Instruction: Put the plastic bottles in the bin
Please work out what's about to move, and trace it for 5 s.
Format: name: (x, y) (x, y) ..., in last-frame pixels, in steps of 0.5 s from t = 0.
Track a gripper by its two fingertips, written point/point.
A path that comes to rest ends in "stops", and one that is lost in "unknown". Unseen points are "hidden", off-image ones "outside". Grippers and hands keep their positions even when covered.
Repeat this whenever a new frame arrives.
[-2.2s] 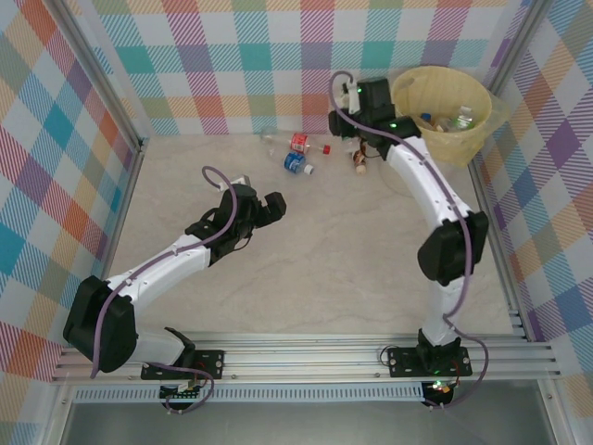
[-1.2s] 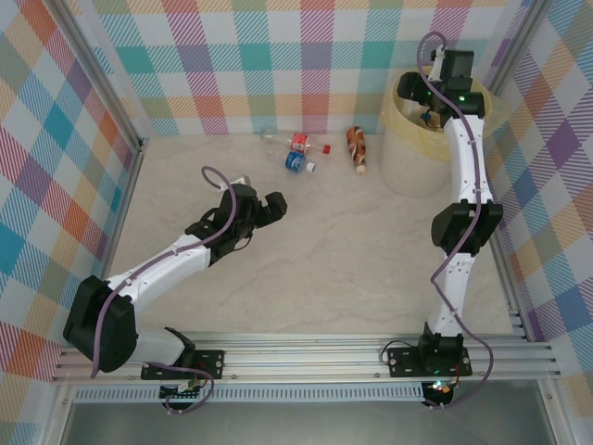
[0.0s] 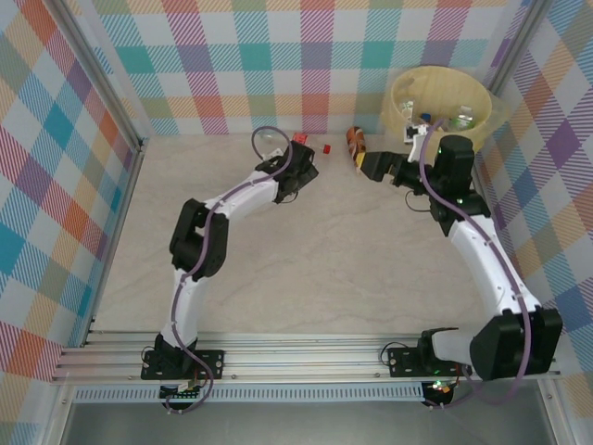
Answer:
clear bottle with blue label: hidden hidden hidden (290, 172) (300, 203) (325, 222) (336, 223) (342, 219) (375, 171) (414, 110) (432, 95)
robot's left gripper: (280, 189)/(304, 171) (287, 174)/(307, 157) (287, 170)/(300, 161) (282, 180)/(295, 173) (290, 215)/(305, 212) (319, 239)/(333, 242) (334, 237)/(347, 240) (338, 233)/(350, 237) (330, 215)/(352, 223) (289, 205)/(318, 208) (279, 208)/(309, 207)
robot's right gripper: (360, 156)/(379, 158) (364, 162)/(384, 160) (364, 162)/(385, 161) (364, 162)/(385, 161) (353, 166)/(374, 175) (336, 196)/(353, 212) (331, 201)/(346, 215) (332, 201)/(341, 209) (349, 157)/(359, 162) (417, 66)/(433, 72) (435, 65)/(454, 71)

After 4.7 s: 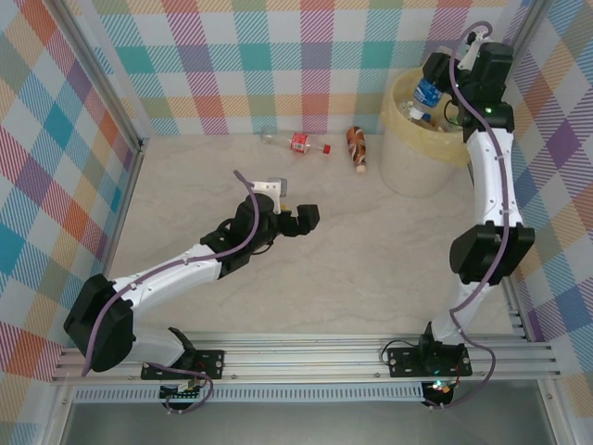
clear bottle with blue label: (430, 86) (431, 101) (422, 113) (422, 113) (422, 114) (422, 114) (422, 114) (422, 114) (422, 114) hidden hidden
brown coffee bottle: (357, 148) (357, 148) (357, 148) (357, 148) (357, 148) hidden hidden hidden (358, 149) (374, 113) (394, 67)
robot's left gripper: (284, 206)/(314, 207) (275, 210)/(305, 209) (273, 212)/(303, 207) (267, 217)/(295, 206) (259, 220)/(287, 207) (263, 225)/(291, 214) (255, 227)/(283, 215) (259, 230)/(287, 219) (260, 229)/(288, 217) (263, 229)/(290, 216) (266, 226)/(292, 212)
robot's right gripper: (432, 60)/(448, 67) (425, 75)/(454, 83) (396, 71)/(427, 76) (324, 120)/(350, 117) (326, 148)/(354, 145) (341, 156)/(363, 154) (349, 169)/(365, 168) (357, 173)/(365, 173) (359, 178)/(367, 178) (349, 176)/(358, 175) (392, 109)/(402, 108)

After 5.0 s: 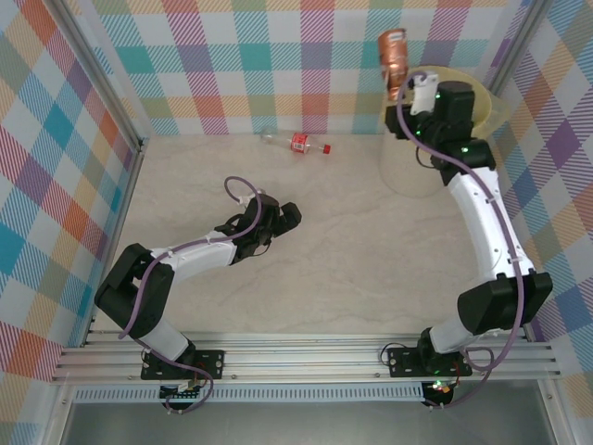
brown coffee bottle: (394, 67) hidden hidden hidden (437, 114) stops
clear cola bottle with red label: (295, 142) (295, 142) (295, 142) (295, 142) (295, 142) (293, 142) (281, 150) (264, 171) (253, 185) (248, 193) (284, 183)
robot's left gripper: (266, 226)/(292, 212) (266, 226)/(292, 212) (264, 226)/(290, 212) (258, 226)/(284, 210) (245, 225)/(270, 206) (247, 202)/(269, 185) (249, 180)/(270, 163) (245, 180)/(267, 162) (236, 197)/(257, 178) (242, 199)/(256, 187) (277, 179)/(290, 174)
robot's right gripper: (390, 110)/(401, 108) (445, 108)/(456, 109) (448, 104)/(479, 110) (366, 107)/(392, 105) (317, 131)/(337, 135) (311, 137)/(329, 146) (294, 145)/(311, 152) (275, 162)/(290, 166) (259, 177)/(273, 174) (280, 171)/(299, 165) (306, 154)/(328, 158)

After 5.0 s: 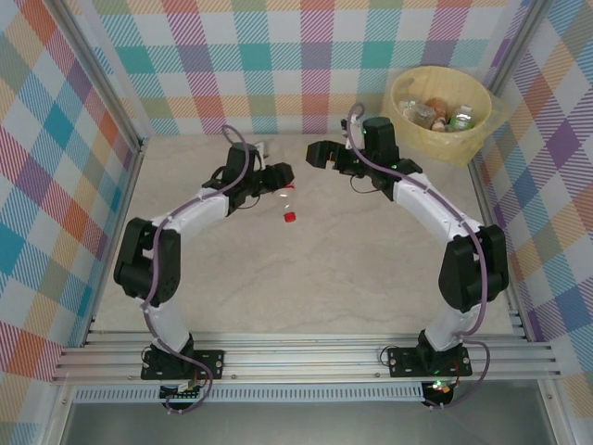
clear cola bottle with red label: (284, 183) (315, 170) (346, 158) (388, 129) (441, 68) (430, 83) (424, 89) (426, 95) (430, 96) stops
robot's left gripper: (278, 178)/(291, 174) (322, 180)/(332, 185) (329, 181)/(342, 190) (305, 174)/(326, 187) (286, 188)/(312, 196) (279, 187)/(307, 193) (270, 184)/(299, 187) (262, 188)/(291, 186) (262, 191)/(291, 188) (257, 189)/(287, 186) (169, 204)/(203, 186)
robot's right gripper: (306, 154)/(328, 159) (313, 150)/(332, 161) (321, 149)/(331, 155) (403, 76)/(421, 80) (458, 13)/(485, 14) (423, 54)/(459, 49) (426, 43)/(467, 39) (404, 66)/(436, 69) (412, 73)/(447, 77) (414, 77)/(451, 79) (408, 129)/(444, 129)

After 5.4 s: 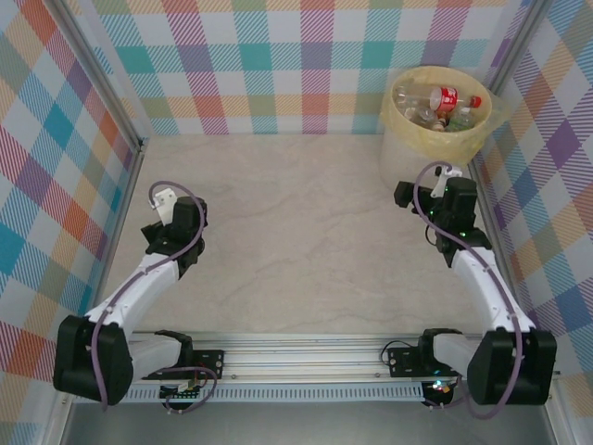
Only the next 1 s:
robot's left gripper: (152, 225)/(184, 209) (176, 225)/(208, 217) (179, 224)/(210, 218)
robot's right gripper: (403, 185)/(434, 193) (401, 207)/(431, 214) (393, 219)/(423, 221)

